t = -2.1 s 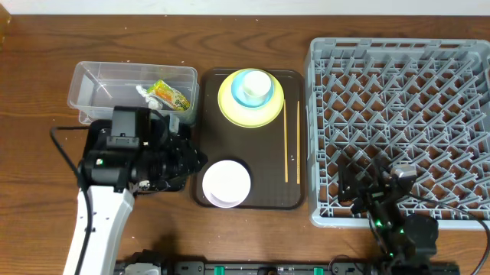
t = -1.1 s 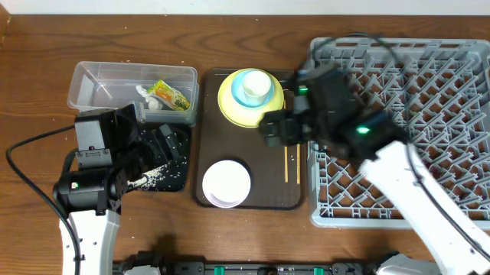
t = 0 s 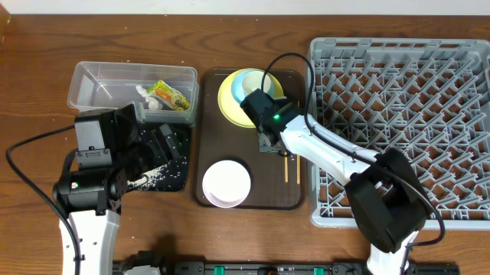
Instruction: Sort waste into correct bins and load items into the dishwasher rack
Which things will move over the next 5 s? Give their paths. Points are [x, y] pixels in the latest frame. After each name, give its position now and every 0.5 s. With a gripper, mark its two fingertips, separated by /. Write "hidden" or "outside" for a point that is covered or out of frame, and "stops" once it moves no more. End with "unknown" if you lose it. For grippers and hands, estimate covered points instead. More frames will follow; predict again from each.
wooden chopstick: [286, 141] [286, 141] [286, 141] [286, 141] [284, 141] [290, 134] [328, 126] [341, 127] [345, 130] [345, 132] [341, 134]
robot's right gripper: [277, 140]/[283, 139] [279, 139]/[287, 138] [278, 138]/[287, 138] [283, 137]/[294, 136] [282, 135]/[282, 135] [288, 128]/[288, 128] [335, 114]/[335, 114] [343, 118]/[343, 118] [347, 120]/[348, 120] [341, 121]/[349, 120] [309, 122]/[317, 121]

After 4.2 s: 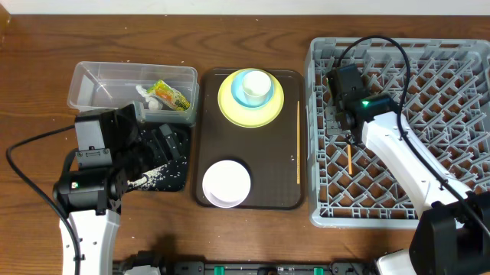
wooden chopstick: [347, 131] [343, 133] [339, 135] [335, 137] stops
wooden chopstick: [298, 142] [298, 142] [298, 142] [298, 142] [298, 142] [298, 142] [298, 142] [295, 142] [291, 143] [288, 143] [291, 137]
robot's right gripper: [346, 120]/[347, 120] [335, 121]/[343, 120] [289, 123]/[297, 123] [275, 131]/[283, 131] [285, 137]/[296, 138] [286, 139]/[299, 139] [286, 144]/[299, 144] [281, 143]/[294, 144] [283, 144]/[289, 145] [288, 146]/[288, 146] [284, 140]/[284, 140]

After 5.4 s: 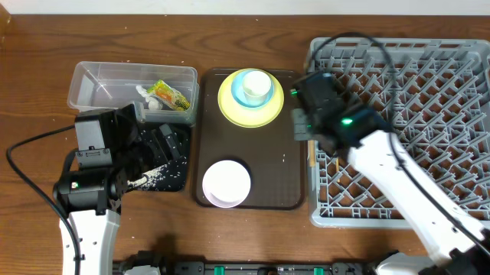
wooden chopstick: [312, 120] [334, 128] [349, 133] [350, 137] [348, 141] stops
pale pink bowl: [227, 183] [227, 183] [227, 183] [227, 183] [227, 183] [227, 183] [227, 183] [227, 183] [227, 183] [246, 177] [262, 169]
robot's right gripper: [312, 119]/[312, 119] [347, 130]/[347, 130] [348, 136]/[348, 136] [346, 131]/[359, 130] [331, 129]/[352, 129] [269, 144]/[282, 138] [223, 187]/[235, 170] [217, 198]/[224, 186] [221, 198]/[226, 190] [248, 182]/[255, 174] [255, 171]/[265, 163]

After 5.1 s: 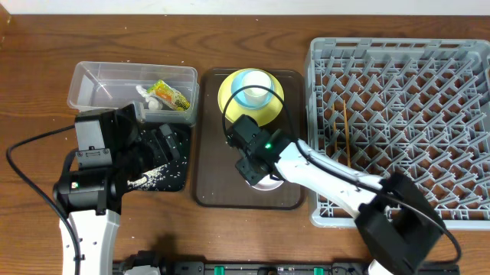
pale pink bowl: [266, 167] [266, 167] [266, 168] [265, 171] [271, 141] [330, 75] [340, 61] [349, 70] [354, 86] [361, 89] [361, 89]
robot's right gripper: [247, 170]/[258, 161] [238, 185]/[248, 175] [247, 187]/[251, 183] [248, 188]/[249, 187] [241, 160]/[241, 160] [319, 74]/[319, 74] [345, 63]/[345, 63] [355, 74]/[355, 74] [386, 74]/[385, 76] [398, 79]/[401, 84] [368, 94]/[380, 94]

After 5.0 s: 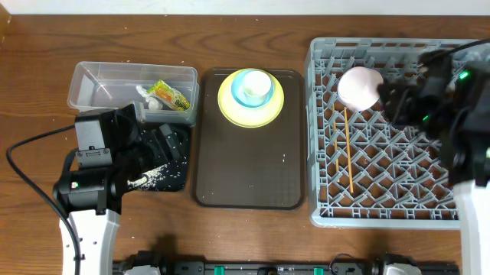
robot's right gripper: [372, 91]/[384, 92] [313, 129]/[324, 126] [275, 150]/[284, 145] [239, 167]/[248, 161] [236, 158]/[248, 150] [242, 143]/[257, 134] [241, 145]/[257, 135] [244, 140]/[260, 131] [253, 100]/[269, 93] [249, 89]/[262, 81] [249, 98]/[256, 93]

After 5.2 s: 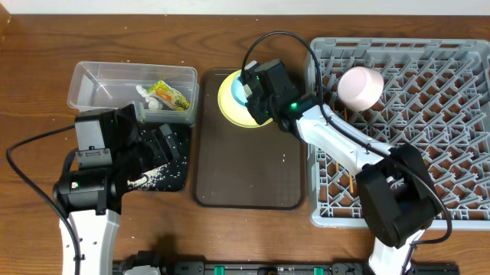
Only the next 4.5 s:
white cup: [256, 86] hidden hidden [302, 101] [324, 120] [334, 130] [337, 133] [339, 137] [349, 148] [353, 156]
robot's right gripper: [251, 100]/[258, 95] [255, 96]/[255, 96] [264, 80]/[264, 80] [313, 108]/[313, 108] [332, 115]/[332, 115] [343, 125]/[343, 125] [343, 123]/[343, 123] [353, 124]/[353, 124] [361, 133]/[361, 133] [367, 130]/[367, 130]

